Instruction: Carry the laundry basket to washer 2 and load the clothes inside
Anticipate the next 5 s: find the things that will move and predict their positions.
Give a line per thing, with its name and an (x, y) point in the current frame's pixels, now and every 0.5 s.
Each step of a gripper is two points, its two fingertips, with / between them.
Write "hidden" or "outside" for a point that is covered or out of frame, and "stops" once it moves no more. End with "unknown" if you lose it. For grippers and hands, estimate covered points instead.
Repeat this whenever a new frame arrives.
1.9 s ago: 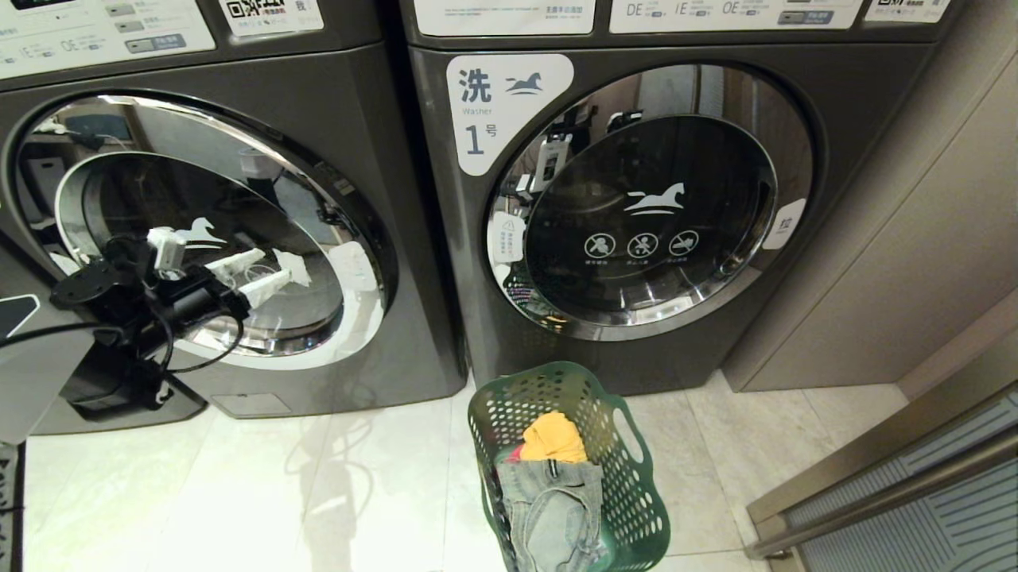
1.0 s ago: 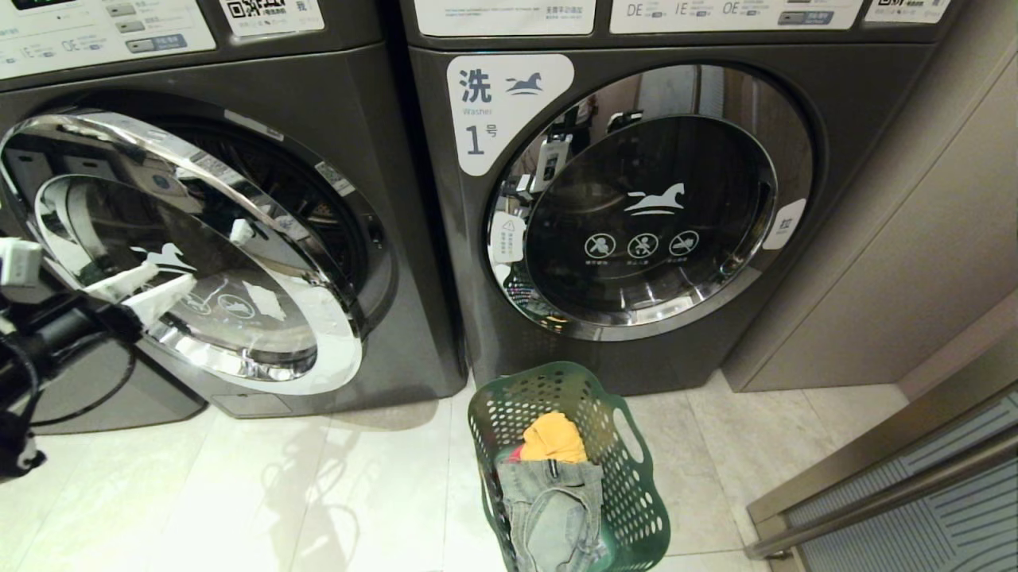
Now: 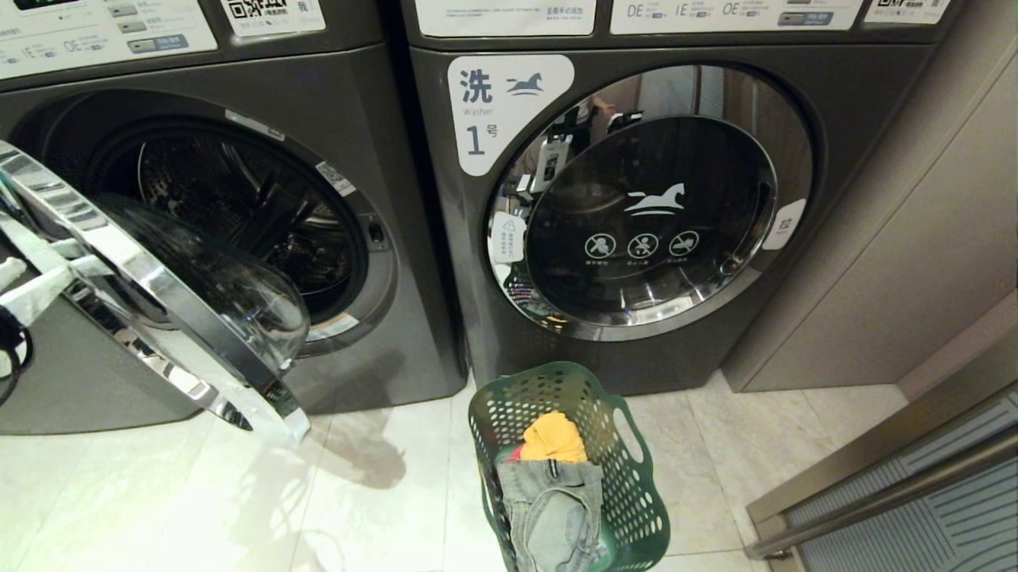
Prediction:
round glass washer door with chrome rim: (135, 289) (135, 290) (128, 299) (126, 302) (129, 298) (132, 294) (127, 302) (121, 311) (116, 321) stops
robot's left gripper: (26, 273)/(80, 280) (11, 269)/(68, 276) (8, 275)/(65, 280) outside/(59, 273) outside/(55, 267) outside/(12, 246) outside outside outside outside (86, 205)/(185, 205)

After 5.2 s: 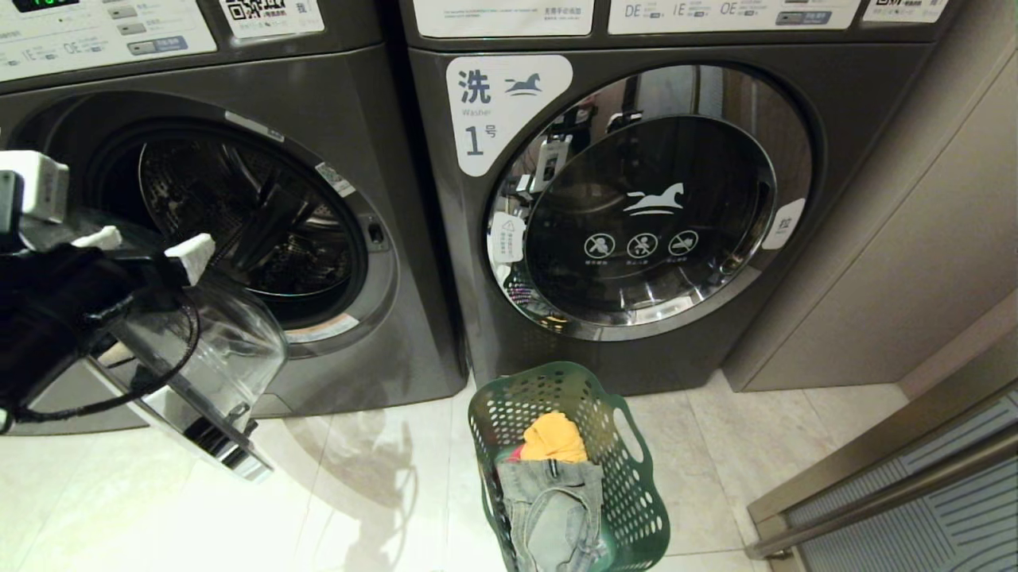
round glass washer door with chrome rim: (115, 326) (102, 352) (85, 385) (52, 415) (26, 423) (12, 418) (8, 404) (7, 390) (7, 377) stops
robot's left gripper: (116, 242)/(210, 243) (116, 257)/(213, 262) outside/(111, 278) outside outside outside outside (104, 352)/(108, 351) (113, 483)/(117, 482) outside outside

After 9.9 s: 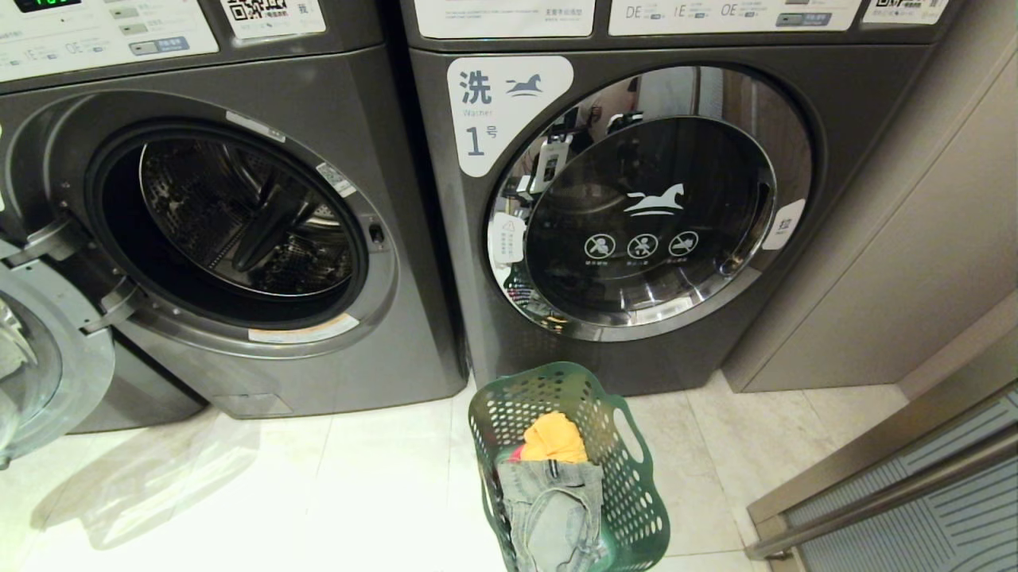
round glass washer door with chrome rim: (6, 370) (6, 370) (6, 370) (6, 370) (6, 370) (15, 363) (35, 357) (66, 354) (99, 353) (118, 350) (118, 350)
gray denim garment: (550, 515) (550, 515) (550, 515) (550, 515) (550, 515) (577, 515) (625, 513) (674, 512) (724, 512) (746, 513) (746, 513)

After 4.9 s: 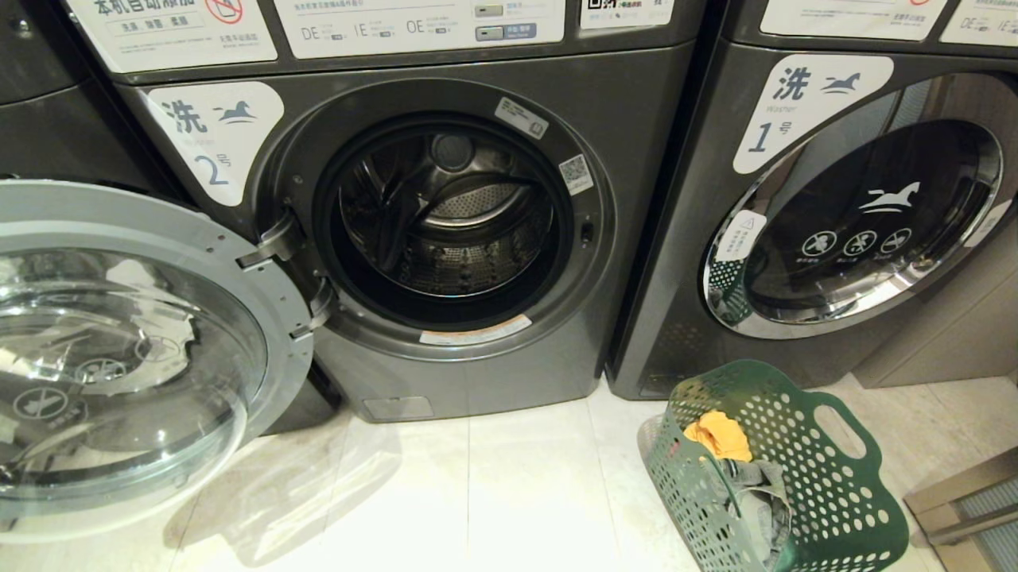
round glass washer door with chrome rim: (118, 350) (118, 350) (108, 365) (98, 382) (92, 394) (89, 400) (89, 400) (76, 402) (54, 404) (40, 404) (40, 404)
gray denim garment: (746, 513) (746, 513) (752, 523) (757, 533) (761, 541) (763, 545) (763, 545) (766, 536) (771, 520) (776, 508) (776, 508)
robot's right gripper: outside outside outside outside outside outside outside outside outside (951, 483)/(955, 484) (863, 505)/(922, 519)

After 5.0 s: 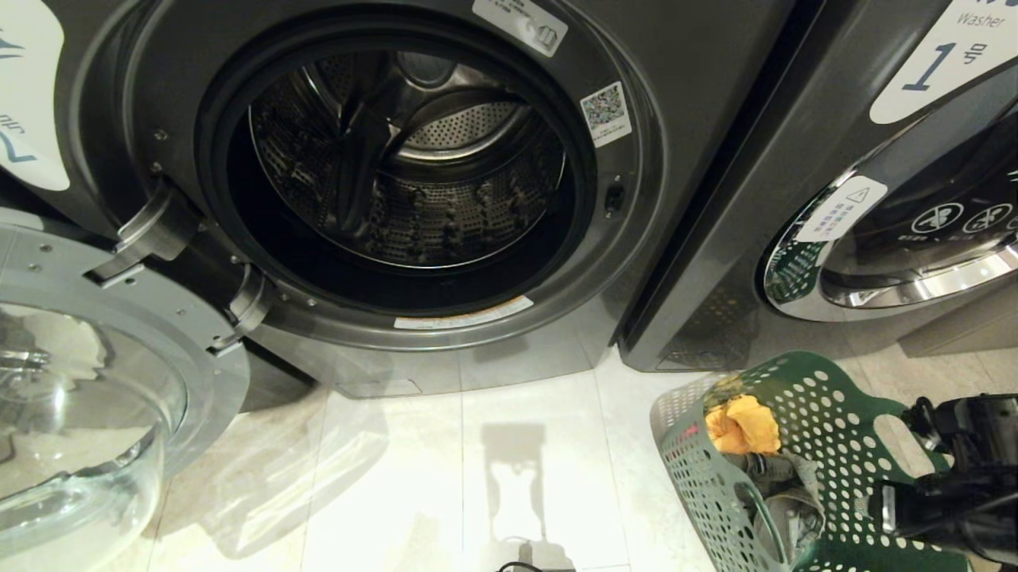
gray denim garment: (776, 508) (776, 508) (776, 508) (776, 508) (776, 508) (777, 505) (782, 505) (787, 499) (791, 467) (796, 435) (733, 398)
robot's right gripper: (863, 505)/(922, 519) (820, 519)/(887, 537) (797, 507)/(858, 523) (790, 497)/(848, 510) (776, 489)/(828, 501) (755, 496)/(801, 503) (770, 497)/(779, 498) (817, 479)/(824, 480) (904, 453)/(914, 453) (917, 377)/(928, 373) (782, 329)/(791, 321)

